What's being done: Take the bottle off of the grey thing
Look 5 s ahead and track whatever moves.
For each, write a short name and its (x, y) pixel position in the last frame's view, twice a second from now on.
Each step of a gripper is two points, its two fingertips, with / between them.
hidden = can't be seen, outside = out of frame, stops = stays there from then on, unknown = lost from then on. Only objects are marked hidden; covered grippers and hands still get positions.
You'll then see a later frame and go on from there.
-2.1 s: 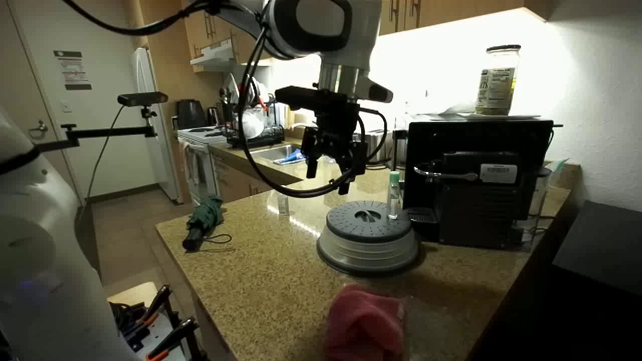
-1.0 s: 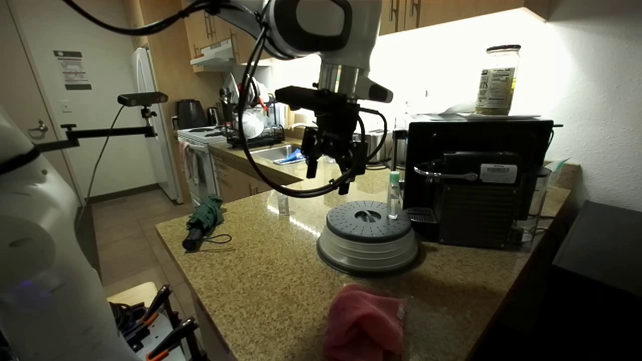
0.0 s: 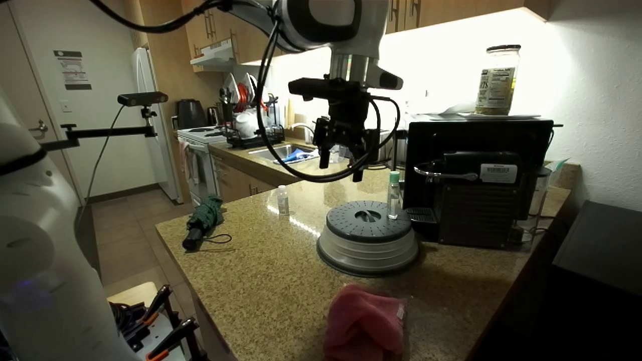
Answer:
gripper: (354, 182)/(324, 170) (381, 167)/(350, 159) (401, 166)/(369, 159) (412, 172)/(380, 165) (415, 175)/(384, 167) (418, 175)/(387, 165) (414, 173)/(384, 164) (413, 174)/(383, 165) (415, 183)/(385, 172) (414, 189)/(384, 178) (411, 196)/(382, 183)

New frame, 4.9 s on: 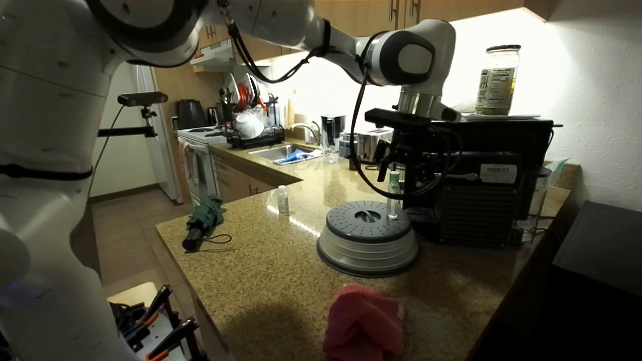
clear bottle with green cap: (393, 196) (396, 195) (396, 194) (392, 186) (380, 166) (369, 156) (360, 151) (351, 147) (352, 150) (355, 155) (357, 162)
gripper: (411, 195)/(382, 183) (404, 198)/(387, 190) (399, 197)/(390, 192) (397, 193)/(387, 189) (383, 168)/(373, 165) (373, 153)/(363, 150) (362, 145)/(352, 144) (354, 145)/(345, 144) (355, 148)/(346, 147) (358, 153)/(349, 152) (363, 162)/(355, 161)

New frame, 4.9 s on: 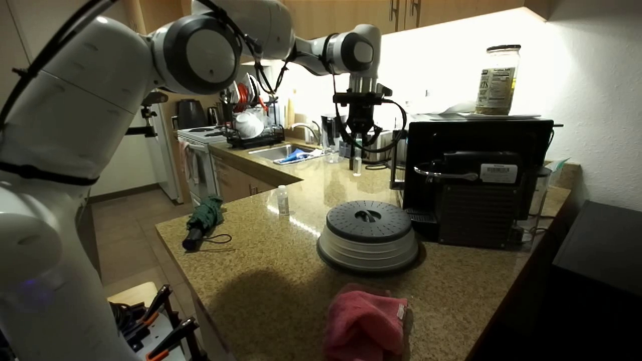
clear bottle with green cap: (358, 159) (356, 169) (355, 177) (358, 182) (359, 185) stops
gripper: (362, 158)/(353, 158) (360, 171)/(352, 170) (358, 178)/(350, 177) (361, 183)/(353, 182) (364, 187)/(356, 186) (370, 188)/(352, 185) (375, 184)/(351, 181) (375, 165)/(350, 163) (367, 160)/(340, 157) (360, 165)/(332, 160) (352, 163)/(323, 157)

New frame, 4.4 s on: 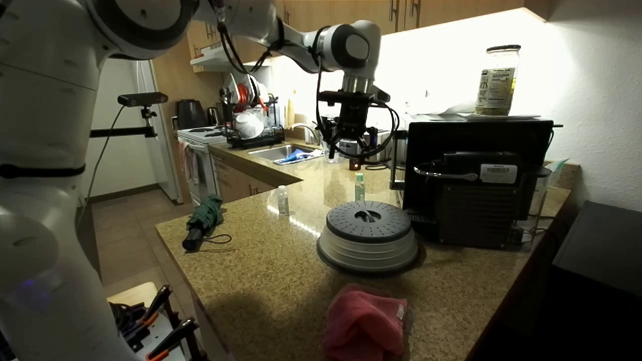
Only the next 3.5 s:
gripper: (360, 165)/(333, 159) (355, 164)/(326, 158) (340, 165)/(311, 157) (323, 174)/(294, 164) (301, 184)/(273, 173) (284, 191)/(255, 179) (284, 188)/(253, 177) (314, 173)/(283, 166)

